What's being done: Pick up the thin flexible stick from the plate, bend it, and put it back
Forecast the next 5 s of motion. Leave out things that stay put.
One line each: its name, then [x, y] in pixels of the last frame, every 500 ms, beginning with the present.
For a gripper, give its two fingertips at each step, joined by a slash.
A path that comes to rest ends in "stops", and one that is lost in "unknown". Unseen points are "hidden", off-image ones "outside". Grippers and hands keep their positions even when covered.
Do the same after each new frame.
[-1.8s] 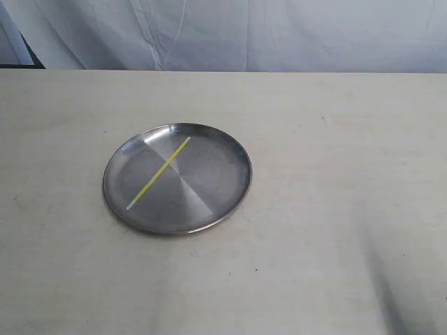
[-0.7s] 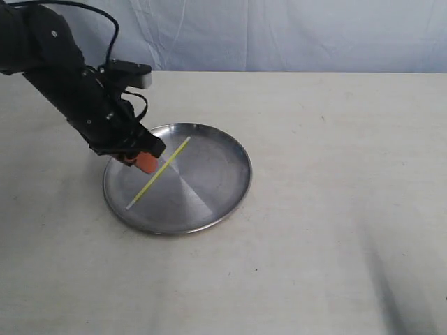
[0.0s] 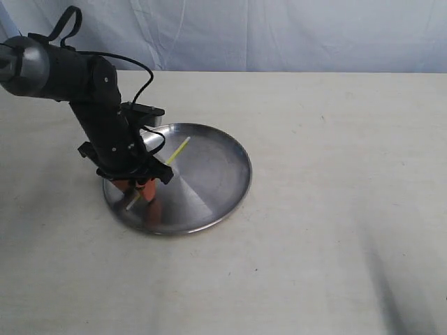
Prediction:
thin yellow glow stick: [159, 173] [159, 172] [160, 172] [161, 165] [179, 142] [208, 140] [236, 142] [258, 143] [258, 143] [255, 144] [251, 145]
robot's left gripper: [130, 193]/[152, 201] [136, 198]/[138, 199] [130, 199]/[132, 200] [140, 192]/[142, 193] [156, 161]/[158, 162] [188, 181]/[190, 182] [219, 171]/[220, 172] [238, 187]/[240, 188] stops
robot's right gripper: outside outside outside outside outside outside outside [331, 71]/[350, 100] [280, 59]/[305, 100] [254, 74]/[276, 94] [267, 81]/[269, 83]

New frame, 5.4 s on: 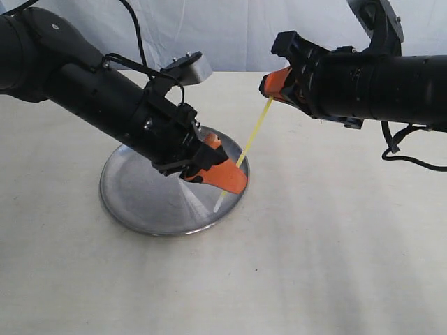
thin yellow glow stick: [248, 146] [244, 145] [259, 142] [265, 141] [268, 142] [270, 144] [271, 147] [272, 149] [273, 151] [271, 154] [268, 152]
robot's left gripper: [228, 182]/[248, 192] [236, 186]/[239, 187] [257, 184]/[259, 186] [263, 178]/[264, 180] [264, 172]/[264, 175] [267, 173]/[267, 176] [270, 176]/[270, 179] [271, 174]/[271, 177] [259, 171]/[260, 174] [249, 150]/[250, 153] [245, 146]/[246, 148]
robot's right gripper: [260, 81]/[262, 84] [256, 81]/[258, 83] [256, 77]/[258, 79] [258, 81]/[261, 82] [254, 89]/[256, 91] [249, 98]/[251, 99] [239, 115]/[241, 116] [229, 126]/[231, 127] [226, 134]/[228, 135] [221, 148]/[223, 148] [217, 145]/[219, 146]

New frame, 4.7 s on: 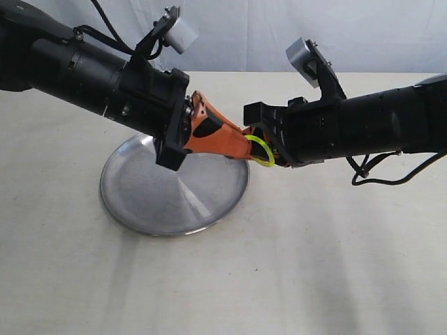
thin yellow glow stick: [270, 154] [267, 151] [231, 144] [217, 153] [217, 153] [220, 156] [222, 162] [223, 169] [222, 172] [221, 177] [217, 182]
robot's left gripper: [248, 146]/[249, 149] [242, 147]/[243, 150] [212, 143]/[214, 145] [209, 142]/[211, 144] [210, 144]/[213, 145] [216, 142]/[218, 143] [224, 147]/[226, 148] [228, 157]/[230, 159] [228, 159]/[230, 161] [228, 159]/[229, 160] [231, 175]/[233, 177]
robot's right gripper: [217, 146]/[219, 147] [218, 144]/[220, 145] [217, 144]/[219, 145] [210, 149]/[212, 150] [205, 160]/[206, 161] [207, 165]/[209, 165] [210, 179]/[211, 179] [210, 191]/[212, 192] [208, 194]/[210, 194] [207, 192]/[209, 192] [196, 205]/[198, 205]

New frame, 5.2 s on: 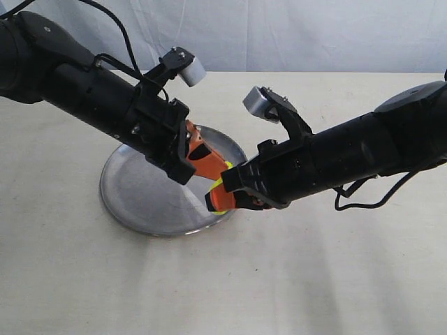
thin yellow glow stick: [216, 184] [219, 180] [223, 182] [221, 190] [218, 186] [215, 180] [207, 182] [201, 186] [202, 185] [197, 177] [171, 179]
robot's left gripper: [231, 174]/[233, 177] [230, 169]/[232, 171] [230, 172]/[232, 173] [228, 182]/[230, 184] [228, 183]/[230, 184] [227, 176]/[230, 177] [219, 175]/[221, 176] [194, 169]/[211, 175] [162, 168]/[186, 172] [151, 148]/[164, 148] [142, 138]/[142, 138]
robot's right gripper: [198, 204]/[199, 204] [202, 200]/[204, 200] [208, 204]/[210, 204] [207, 219]/[208, 218] [208, 217]/[210, 216] [195, 198]/[197, 197] [190, 195]/[192, 195] [189, 193]/[191, 193] [204, 184]/[205, 184] [194, 153]/[195, 153] [168, 148]/[186, 153]

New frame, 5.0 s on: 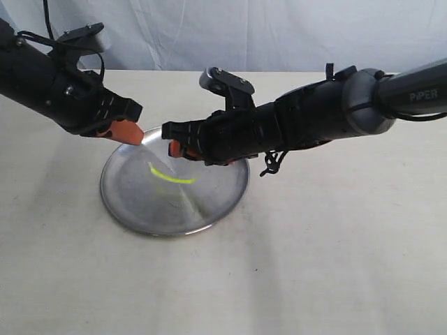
thin yellow glow stick: [171, 179] [166, 191] stops
robot's left gripper: [142, 138]/[142, 138] [139, 135]/[139, 136] [75, 61]/[75, 61] [41, 80]/[42, 80] [42, 81]/[42, 81] [42, 81]/[42, 81] [42, 81]/[42, 81] [42, 81]/[42, 81] [33, 84]/[34, 84] outside outside
robot's right gripper: [168, 148]/[186, 153] [178, 132]/[193, 132] [229, 131]/[229, 131] [282, 130]/[282, 130] [301, 115]/[301, 115] outside outside outside stops

